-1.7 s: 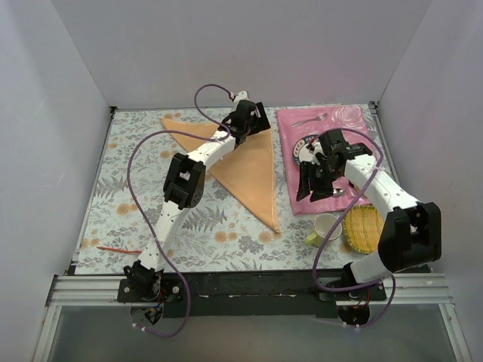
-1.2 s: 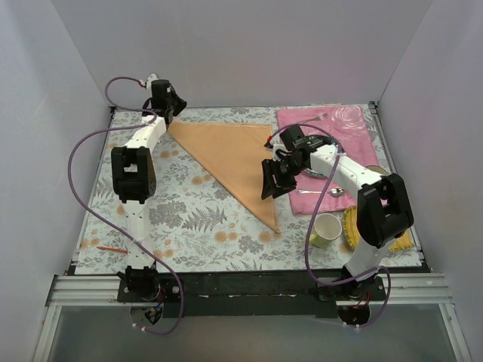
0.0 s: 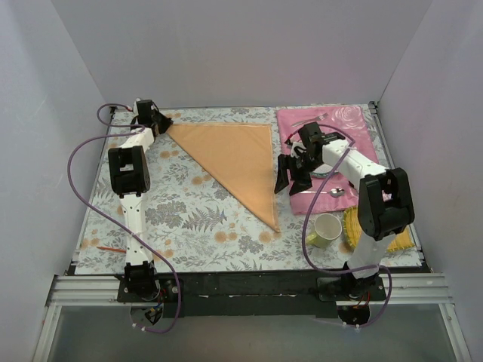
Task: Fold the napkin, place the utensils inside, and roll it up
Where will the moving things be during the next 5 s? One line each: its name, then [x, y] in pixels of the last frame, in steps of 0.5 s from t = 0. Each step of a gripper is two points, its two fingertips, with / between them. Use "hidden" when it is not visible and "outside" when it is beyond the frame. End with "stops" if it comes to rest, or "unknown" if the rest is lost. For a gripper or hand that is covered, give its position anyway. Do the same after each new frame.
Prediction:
robot's left gripper: [172, 123]/[173, 121] [187, 120]/[191, 115] [217, 137]/[221, 132] [210, 134]/[214, 129] [207, 132]/[210, 128] [201, 133]/[204, 129] [189, 136]/[192, 131] [186, 135]/[189, 130] [186, 135]/[189, 130] [186, 132]/[190, 126] [166, 145]/[176, 132]
robot's right gripper: [275, 192]/[289, 194] [271, 163]/[279, 166] [271, 221]/[282, 221] [270, 221]/[278, 221] [271, 221]/[276, 221] [274, 216]/[274, 216] [277, 216]/[279, 216] [270, 204]/[274, 203] [273, 220]/[274, 220] [277, 222]/[279, 222] [278, 206]/[284, 205]

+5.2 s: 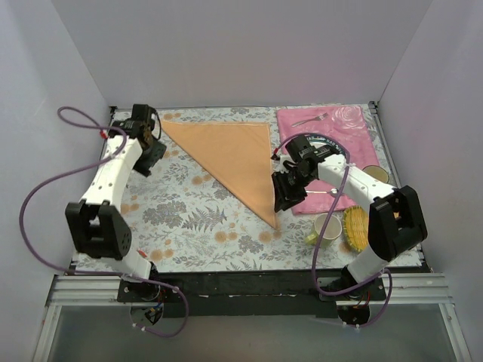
orange plastic fork: [121, 250] [121, 250] [121, 250] [122, 246] [127, 223] [170, 195] [242, 187] [248, 190] [250, 181] [250, 154] [248, 152]
robot's left gripper: [149, 174]/[158, 159] [128, 249]/[129, 228] [125, 259]/[122, 236] [128, 265]/[125, 248] [120, 237]/[120, 236] [181, 172]/[182, 171] [247, 191]/[249, 191] [254, 195]/[260, 197] [237, 173]/[248, 166] [235, 180]/[244, 162] [234, 170]/[243, 152]
robot's right gripper: [275, 210]/[282, 209] [266, 219]/[273, 217] [269, 220]/[276, 217] [270, 219]/[277, 216] [270, 216]/[277, 213] [265, 207]/[276, 204] [257, 174]/[268, 180] [257, 187]/[257, 187] [253, 169]/[253, 169] [255, 140]/[255, 140] [256, 139]/[256, 139]

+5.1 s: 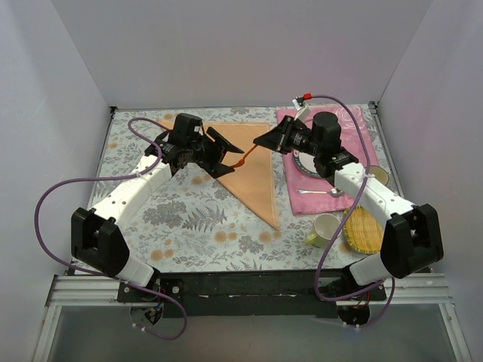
orange plastic fork: [248, 152] [248, 150] [239, 150] [227, 147] [229, 159] [227, 163] [222, 157] [218, 161] [216, 164] [216, 165] [215, 168]
robot's left gripper: [234, 169]/[243, 152] [234, 158]/[235, 156] [221, 151]/[222, 149] [196, 137]/[197, 136] [207, 142]/[209, 142] [209, 144]/[210, 144] [180, 135]/[202, 117] [166, 150]/[188, 130] [173, 155]/[193, 136] [172, 155]/[193, 136] [168, 162]/[188, 142]
robot's right gripper: [256, 139]/[256, 139] [257, 142]/[258, 142] [261, 178]/[273, 173] [270, 189]/[284, 184] [238, 165]/[247, 161] [228, 172]/[231, 170] [225, 165]/[225, 165] [221, 169]/[221, 169] [219, 169]/[219, 169] [218, 171]/[220, 170] [215, 173]/[220, 170]

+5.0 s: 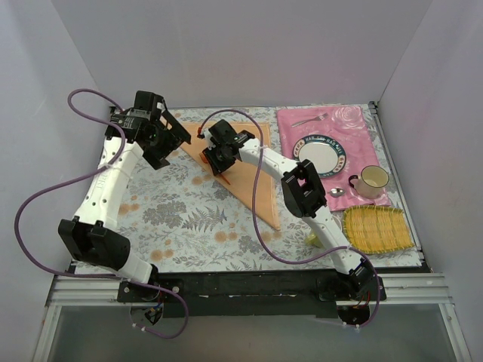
orange cloth napkin: [236, 157] [236, 157] [236, 157] [236, 157] [236, 157] [239, 158] [243, 162] [244, 164] [244, 164] [243, 164] [241, 161]
robot's left gripper: [168, 162]/[188, 142] [161, 168]/[168, 151] [158, 141]/[163, 134] [156, 126]/[159, 119] [161, 120]/[162, 119] [189, 109]/[190, 107] [223, 146]/[224, 145] [238, 159]/[239, 158] [236, 172]/[238, 171] [221, 153]/[222, 152] [187, 125]/[188, 124]
robot's right gripper: [215, 173]/[220, 170] [237, 157]/[250, 151] [258, 171]/[270, 166] [263, 164]/[274, 160] [263, 161]/[274, 157] [266, 171]/[277, 167] [267, 178]/[278, 175] [270, 181]/[280, 177] [271, 181]/[282, 178] stops

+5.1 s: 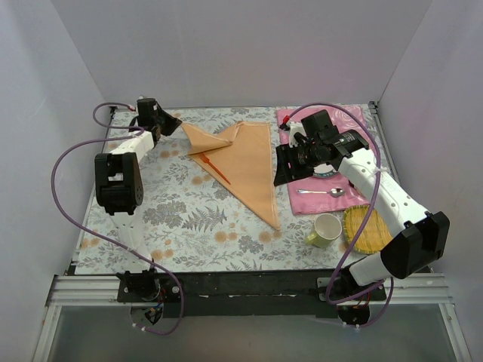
robot's left gripper: [179, 122]/[180, 121] [170, 116]/[171, 115] [177, 111]/[178, 110] [174, 104]/[175, 103] [194, 120]/[195, 119] [213, 137]/[214, 136] [224, 146]/[225, 145] [231, 158]/[232, 157] [230, 166]/[235, 161] [232, 159]/[242, 153] [277, 206]/[284, 213]
robot's right gripper: [275, 183]/[286, 180] [276, 184]/[288, 181] [276, 184]/[287, 182] [276, 184]/[287, 182] [276, 186]/[287, 183] [269, 185]/[279, 183] [263, 181]/[272, 181] [267, 183]/[276, 184] [270, 187]/[279, 187] [278, 187]/[288, 188] [307, 168]/[319, 170]

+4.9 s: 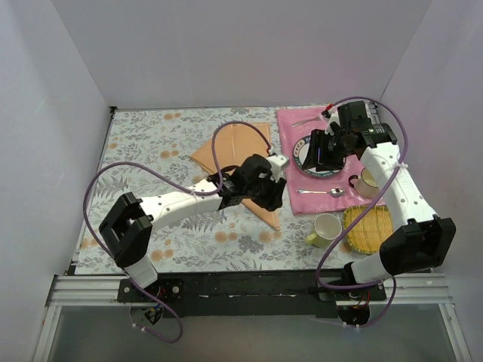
orange cloth napkin: [243, 164] [243, 164] [243, 164] [243, 164] [241, 162] [238, 157] [236, 153] stops
robot's left gripper: [273, 198]/[281, 203] [276, 220]/[282, 227] [273, 225]/[279, 232] [274, 223]/[275, 225] [265, 189]/[267, 189] [226, 160]/[227, 160] [207, 155]/[208, 154] [202, 149]/[202, 148] [215, 149]/[216, 148] [205, 141]/[206, 140] [204, 147]/[204, 146]
robot's right gripper: [304, 167]/[317, 169] [312, 171]/[324, 175] [311, 173]/[323, 176] [310, 175]/[321, 178] [307, 171]/[318, 175] [305, 171]/[316, 175] [305, 171]/[315, 175] stops

